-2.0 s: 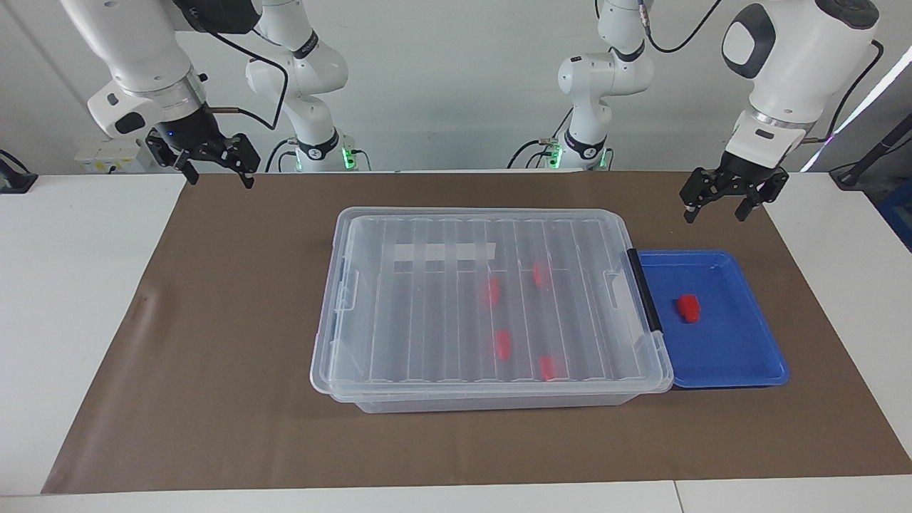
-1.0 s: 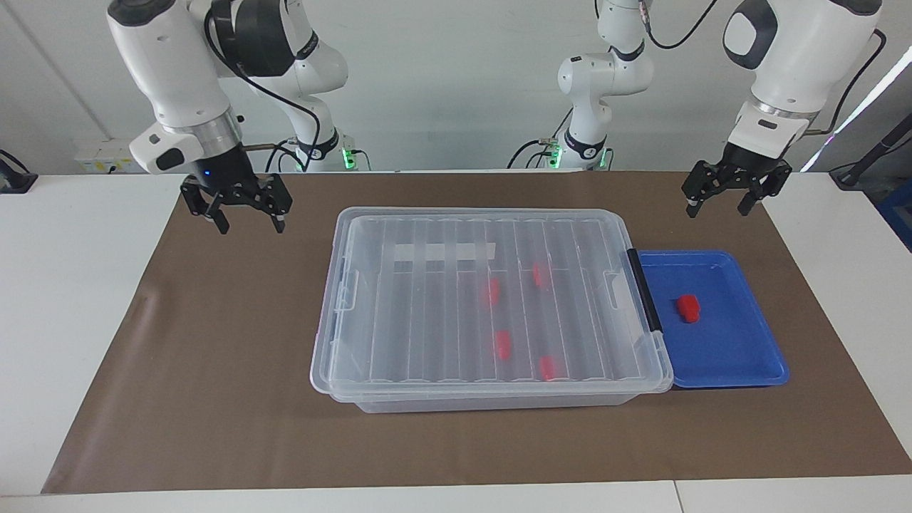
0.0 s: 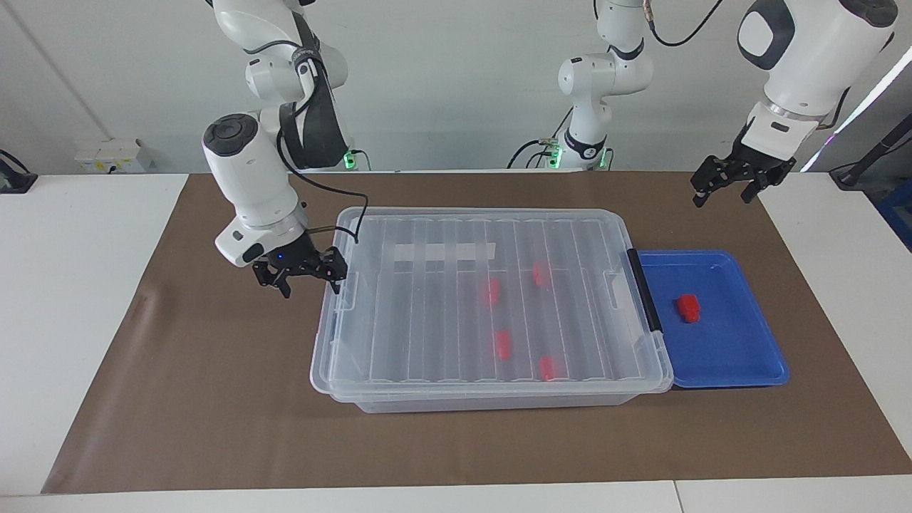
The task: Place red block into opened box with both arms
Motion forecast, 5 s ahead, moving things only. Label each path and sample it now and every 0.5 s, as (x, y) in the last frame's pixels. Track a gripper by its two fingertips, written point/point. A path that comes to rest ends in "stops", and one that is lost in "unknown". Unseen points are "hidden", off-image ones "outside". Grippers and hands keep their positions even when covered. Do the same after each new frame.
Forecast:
clear plastic lid: (483, 296) (466, 296) (446, 298) (412, 296) (400, 296) (382, 295) (375, 295) (371, 295) (367, 295) stops
red block: (688, 308) (688, 308) (688, 308) (688, 308) (688, 308) (688, 308) (689, 308) (696, 302) (710, 285) (673, 287) (618, 302)
robot's left gripper: (702, 203)/(746, 199) (718, 224)/(761, 218) (706, 257)/(747, 251) (692, 286)/(731, 279) (689, 306)/(725, 300) (678, 311)/(714, 306) (679, 314)/(706, 311) (687, 315)/(700, 314) (721, 288)/(736, 286) (660, 292)/(672, 287) (613, 309)/(625, 304)
robot's right gripper: (289, 294)/(335, 291) (271, 297)/(317, 295) (240, 296)/(285, 298) (219, 292)/(265, 296) (203, 288)/(250, 293) (190, 285)/(237, 292) (181, 282)/(227, 290) (172, 275)/(219, 284) (172, 274)/(219, 283) (166, 273)/(214, 283) (158, 236)/(208, 245)

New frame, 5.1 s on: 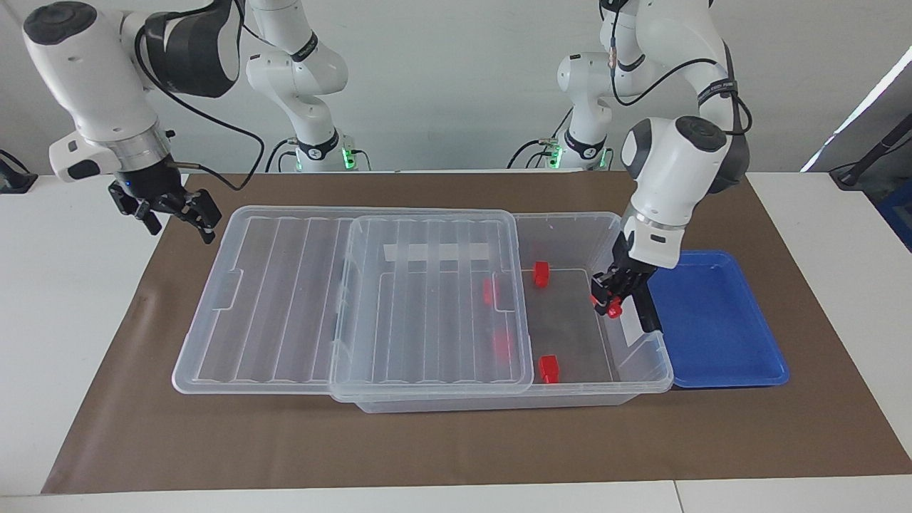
clear plastic lid: (362, 295) (362, 295) (362, 295) (362, 295) (362, 295) (363, 295) (365, 295) (366, 295) (377, 295) (416, 295) (443, 295)
red block: (608, 305) (583, 318) (572, 331) stops
robot's left gripper: (599, 311)/(611, 307) (577, 324)/(590, 321) (565, 336)/(578, 333) (565, 339)/(578, 335) (559, 338)/(591, 328) (580, 313)/(615, 295) (612, 280)/(644, 256) (702, 222)/(741, 205) (697, 222)/(738, 210) (703, 223)/(747, 214) (702, 226)/(747, 218)
robot's right gripper: (159, 227)/(209, 235) (170, 187)/(220, 194) (175, 188)/(224, 194) (175, 187)/(225, 194) (183, 191)/(221, 196) (190, 201)/(191, 201) (163, 250)/(163, 250) (190, 294)/(190, 294) (220, 304)/(220, 304) (258, 303)/(258, 303) (289, 301)/(289, 301)

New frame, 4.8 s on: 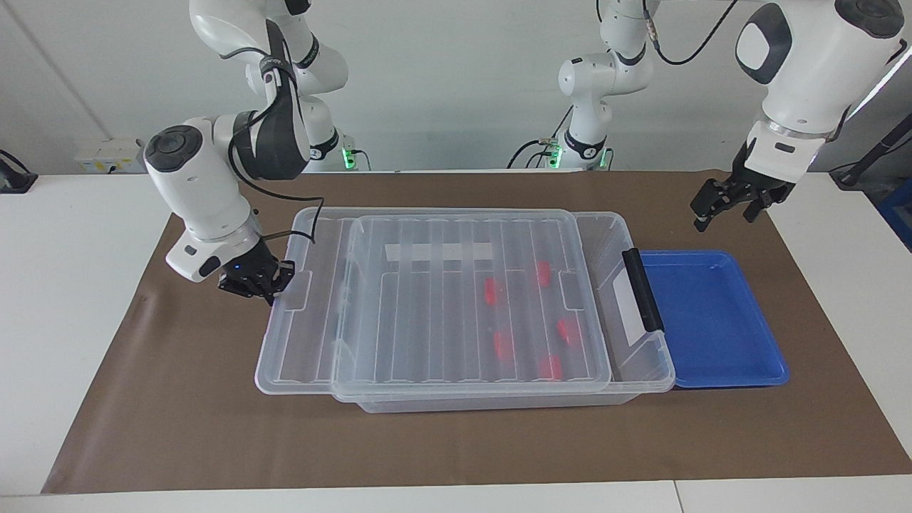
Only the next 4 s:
clear plastic lid: (435, 295) (458, 295) (476, 295) (480, 295) stops
robot's right gripper: (276, 302)/(276, 302) (300, 299)/(301, 299) (317, 296)/(317, 296) (321, 294)/(322, 294) (325, 293)/(325, 293) (287, 297)/(306, 294) (206, 244)/(257, 247) (176, 175)/(226, 180) (183, 177)/(234, 181)

